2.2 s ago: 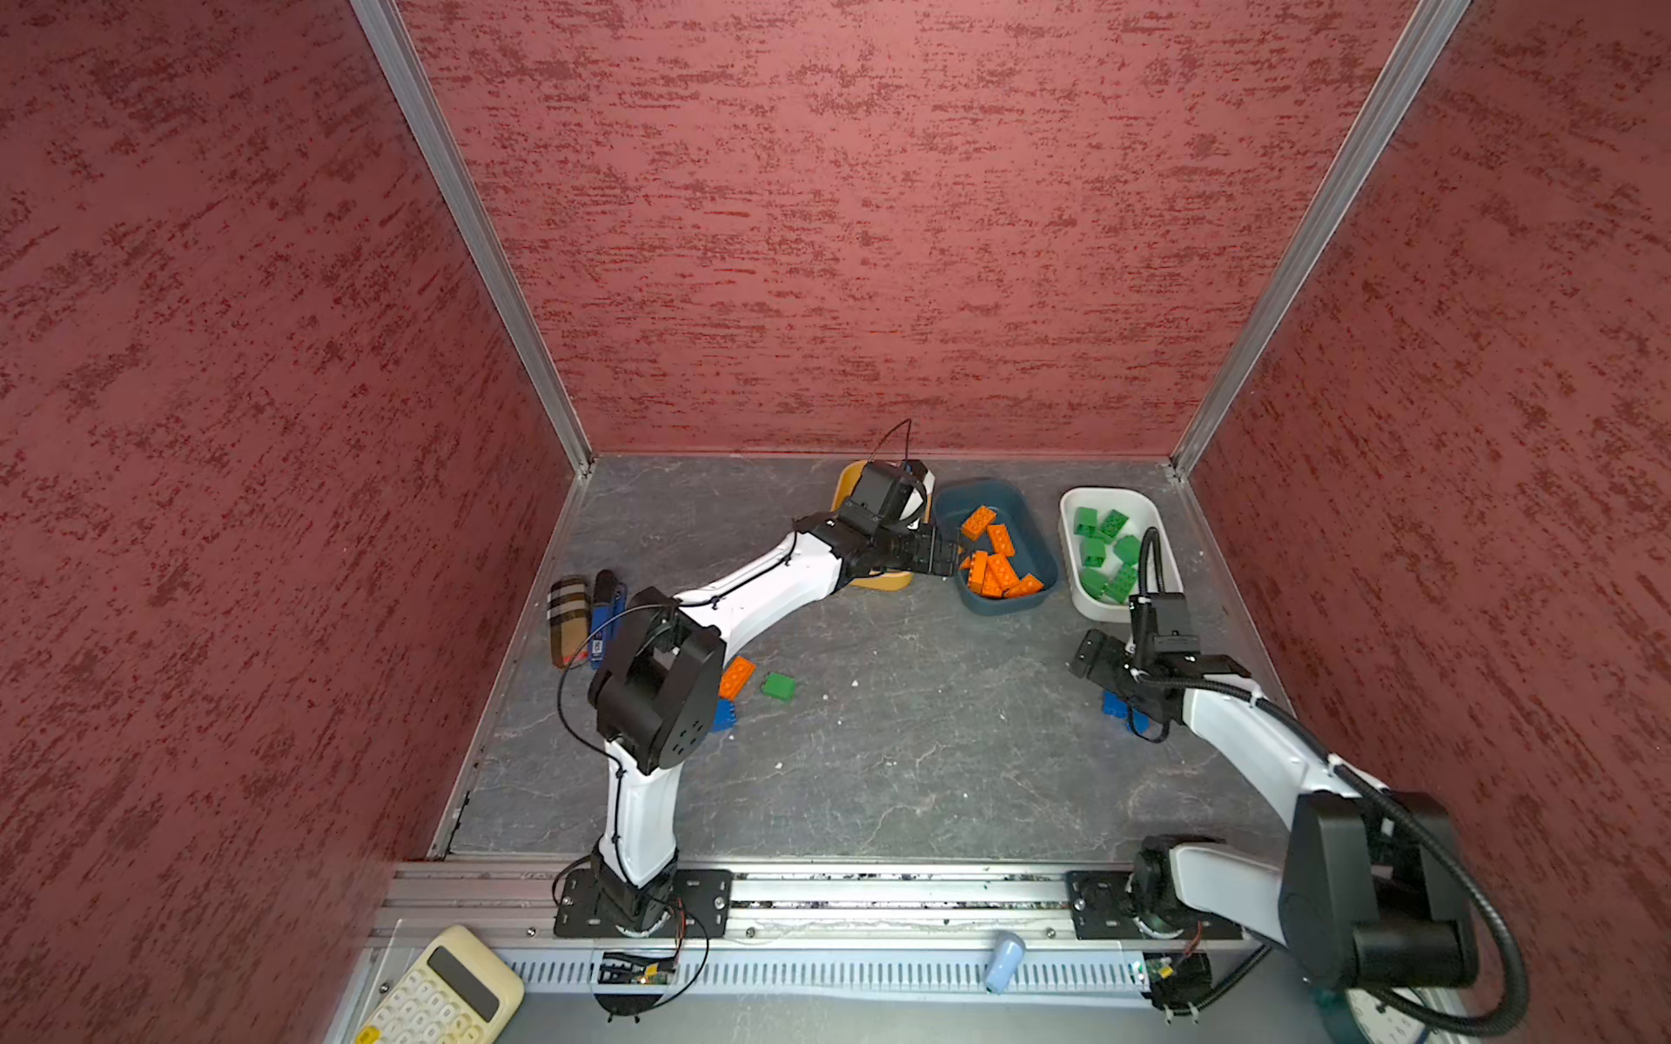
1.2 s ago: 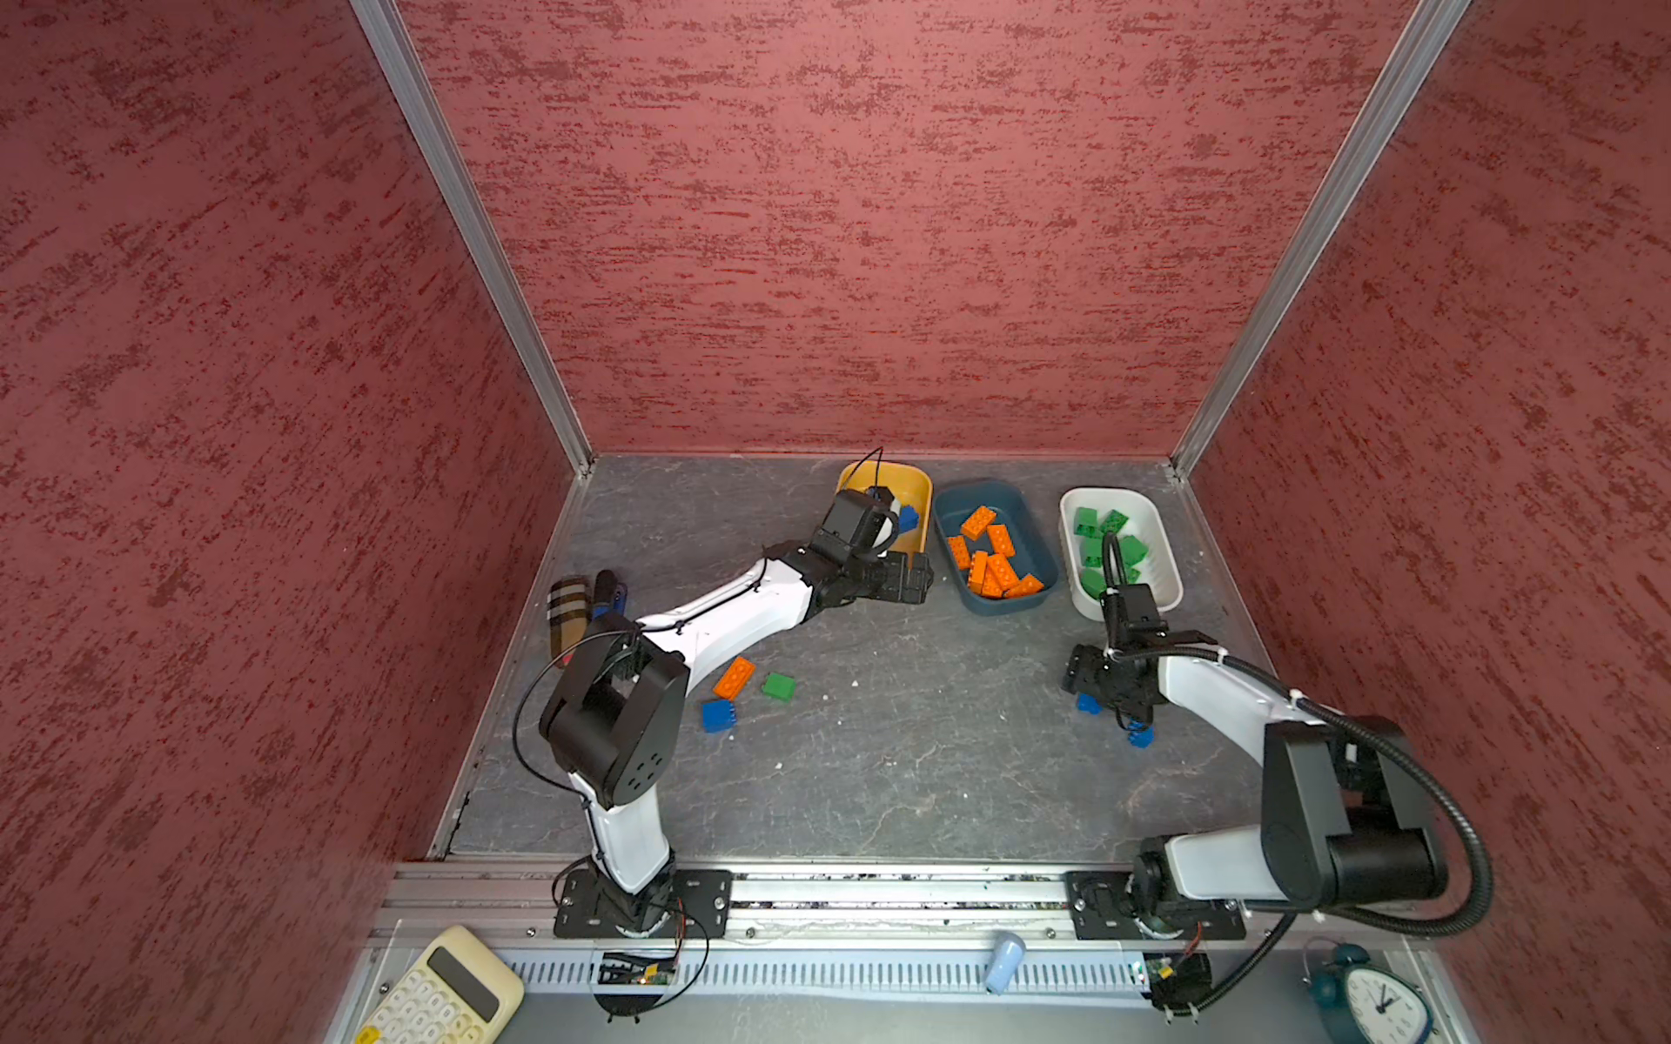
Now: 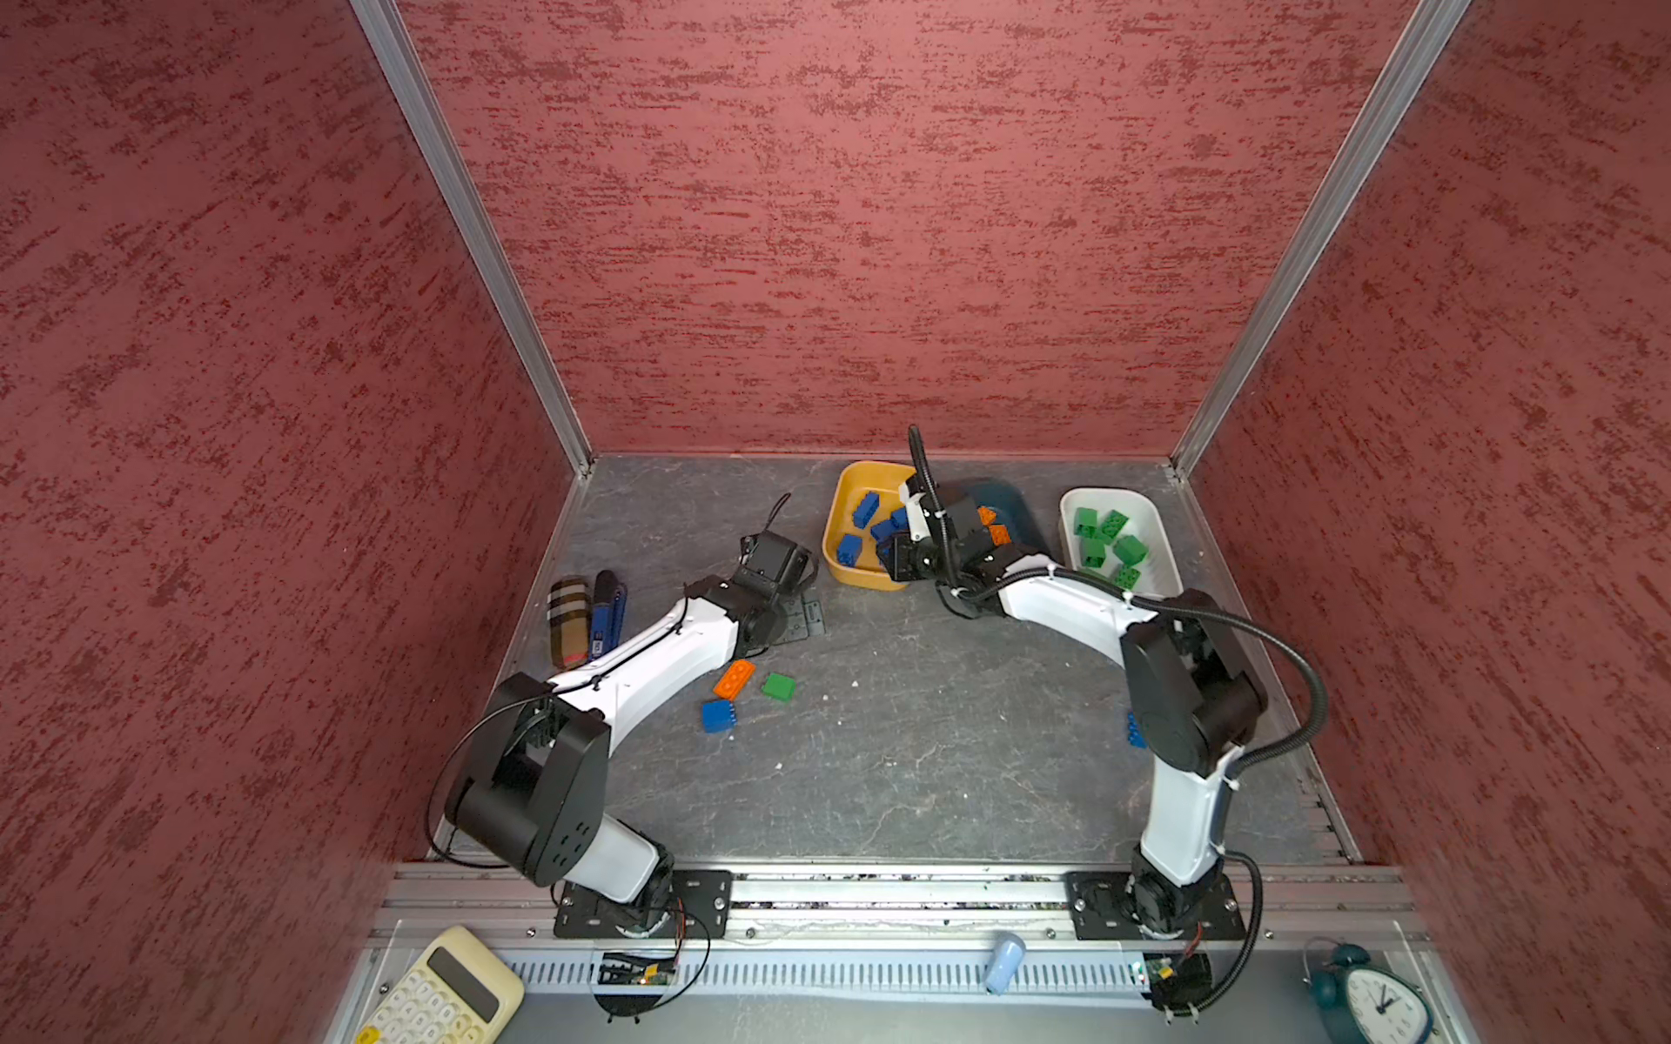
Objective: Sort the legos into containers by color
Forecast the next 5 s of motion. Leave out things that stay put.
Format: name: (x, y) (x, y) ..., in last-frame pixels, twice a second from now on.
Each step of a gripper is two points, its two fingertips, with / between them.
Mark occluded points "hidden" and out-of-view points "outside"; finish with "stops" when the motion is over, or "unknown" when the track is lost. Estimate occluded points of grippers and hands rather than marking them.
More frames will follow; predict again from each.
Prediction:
orange lego brick: (734, 679) (734, 679) hidden (739, 686) (748, 683) (757, 679) hidden hidden (979, 540) stops
robot's left gripper: (747, 630)/(810, 617) (716, 674)/(778, 651) (719, 697)/(770, 658) (718, 699)/(757, 660) (722, 690)/(756, 665) (752, 657)/(790, 639) (841, 589)/(880, 577) (954, 542)/(991, 536) (967, 504)/(1008, 497) (954, 499)/(1011, 496) (841, 552)/(895, 543)
robot's right gripper: (882, 547)/(899, 546) (856, 526)/(906, 525) (874, 535)/(927, 534) (877, 540)/(930, 539) (894, 541)/(950, 540) (964, 548)/(1025, 557) (1065, 597)/(1120, 632) (1083, 608)/(1134, 648) (1098, 617)/(1150, 657) (1135, 659)/(1186, 710) (1121, 680)/(1165, 720)

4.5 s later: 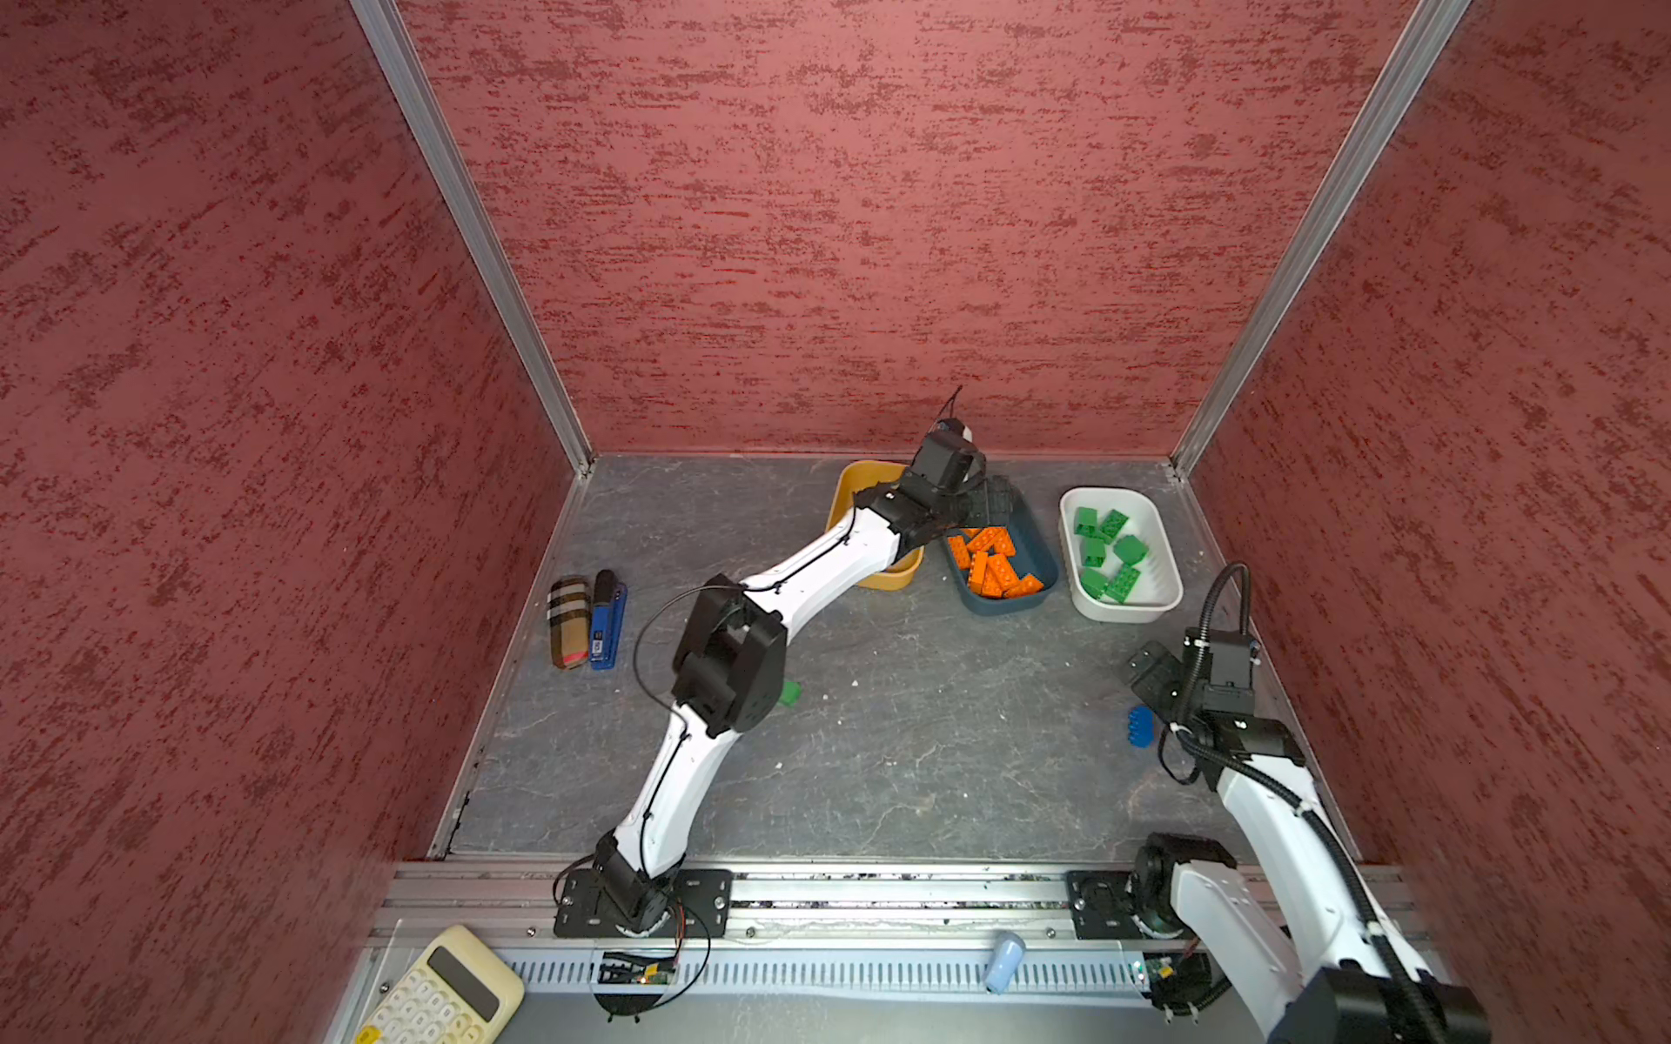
long blue lego brick: (1138, 726) (1138, 726) (1136, 728) hidden hidden hidden hidden (872, 496) stops
robot's left gripper: (954, 499)/(1012, 496) (841, 551)/(895, 542) (833, 567)/(887, 558) (827, 580)/(881, 570) (775, 630)/(831, 605) (740, 653)/(797, 623) (741, 662)/(800, 638) (731, 666)/(790, 640) (645, 704)/(698, 656) (635, 724)/(687, 673) (642, 723)/(696, 675)
robot's right gripper: (1134, 659)/(1186, 710) (1121, 680)/(1165, 719) (1117, 703)/(1149, 729) (1102, 702)/(1117, 710) (985, 602)/(999, 604) (886, 545)/(898, 546) (847, 495)/(870, 496) (852, 543)/(891, 535) (799, 692)/(827, 651) (775, 700)/(795, 664) (766, 701)/(780, 674)

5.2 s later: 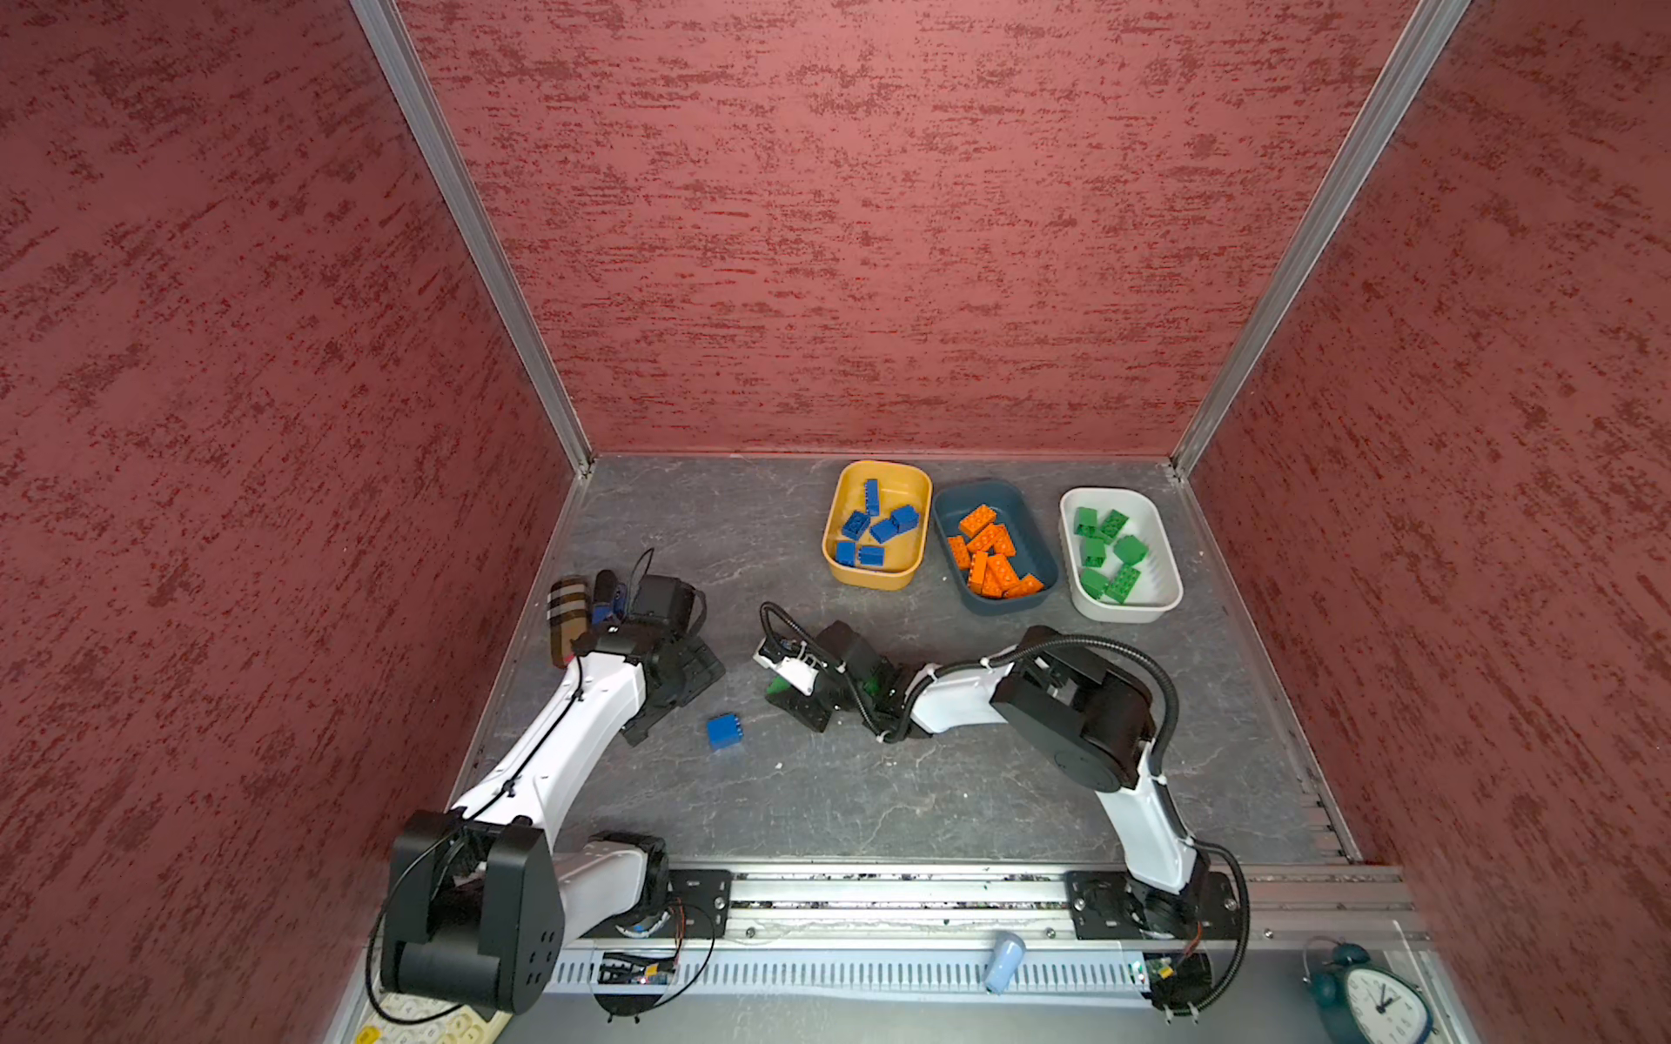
green lego brick: (781, 686) hidden hidden hidden hidden (992, 564) hidden hidden hidden hidden hidden
robot's left gripper: (646, 722)/(703, 677) (672, 692)/(737, 662) (670, 686)/(735, 657) (669, 691)/(733, 661) (675, 695)/(739, 665) (785, 650)/(848, 647) (865, 634)/(923, 649) (811, 628)/(875, 633) (694, 711)/(760, 689) (704, 743)/(753, 728) (741, 725)/(769, 719)
robot's right gripper: (770, 698)/(782, 674) (821, 676)/(832, 658) (805, 684)/(826, 648) (855, 658)/(893, 629) (869, 658)/(890, 645) (954, 586)/(979, 578) (1065, 551)/(1090, 556) (1093, 543)/(1126, 551) (1094, 530)/(1153, 553) stops

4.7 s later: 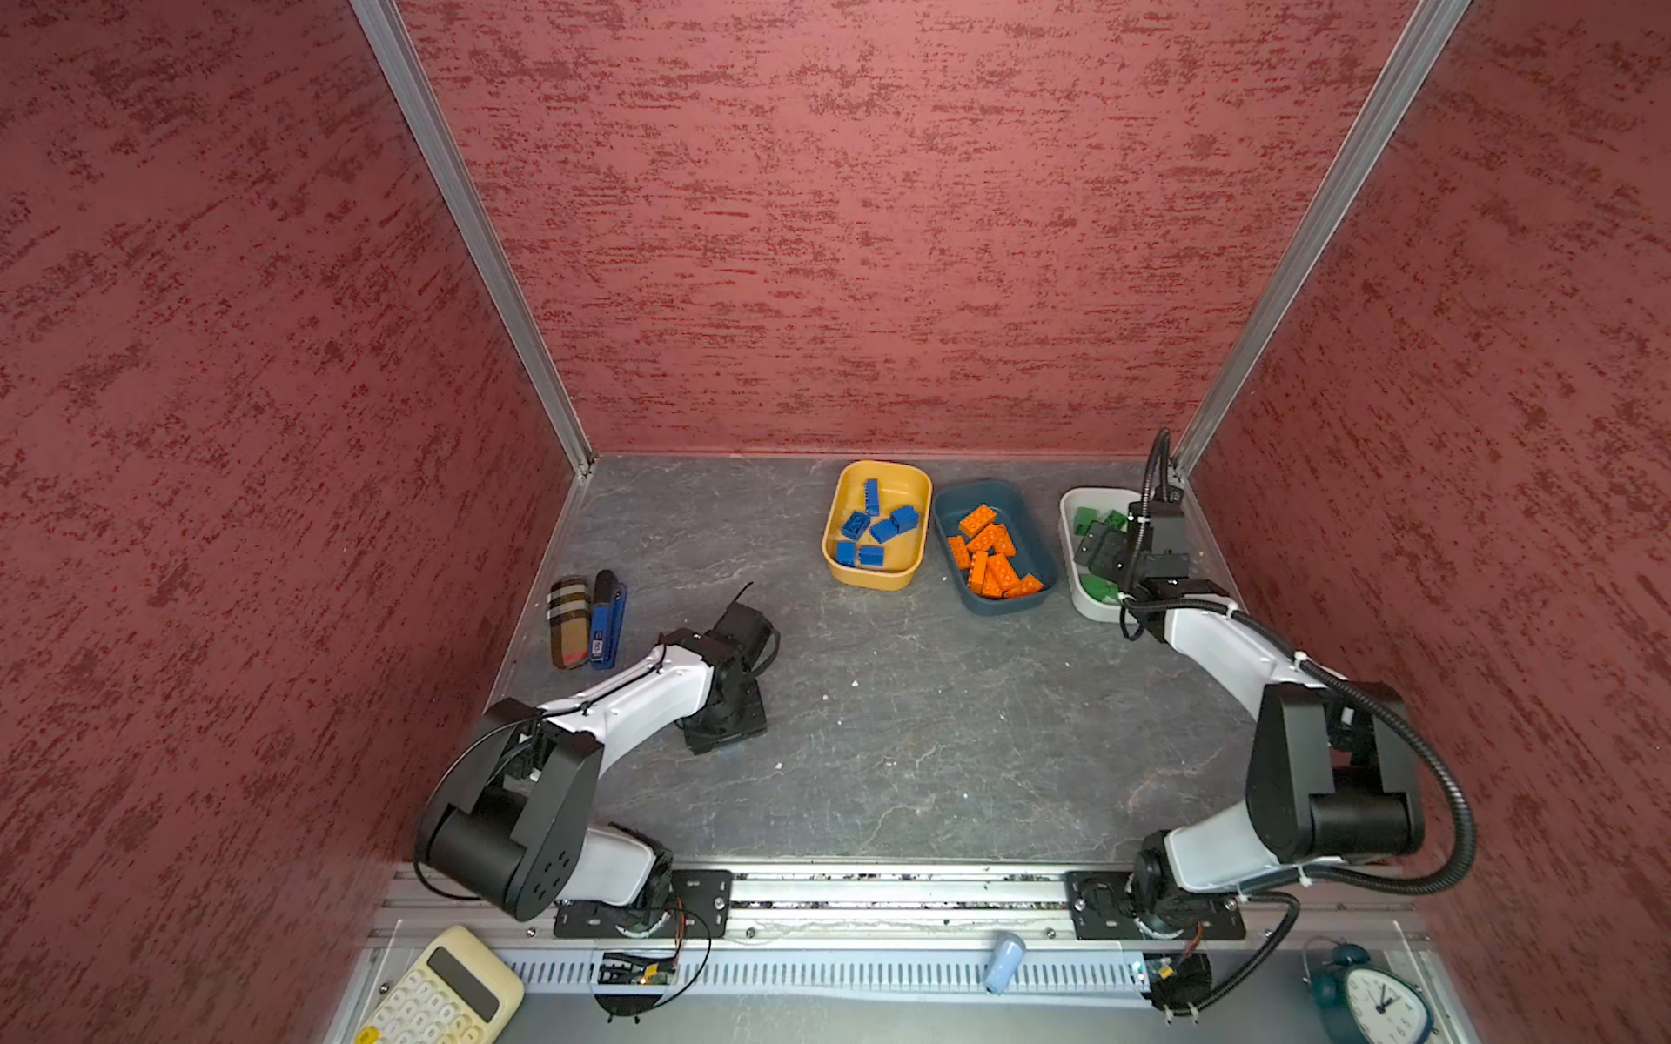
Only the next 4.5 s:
robot's left gripper: (716, 742)/(751, 732) (760, 703)/(788, 697) (834, 615)/(861, 610) (882, 527)/(905, 523) (876, 485)/(912, 476) (864, 490)/(917, 482) (766, 539)/(828, 540) (615, 601)/(679, 579) (638, 589)/(699, 577) (641, 590)/(702, 580)
robot's right gripper: (1095, 536)/(1154, 561) (1094, 541)/(1154, 564) (1041, 547)/(1097, 554) (1064, 552)/(1122, 569) (1075, 562)/(1135, 580) (1095, 575)/(1159, 598) (1120, 593)/(1188, 617) (1103, 579)/(1168, 596) stops

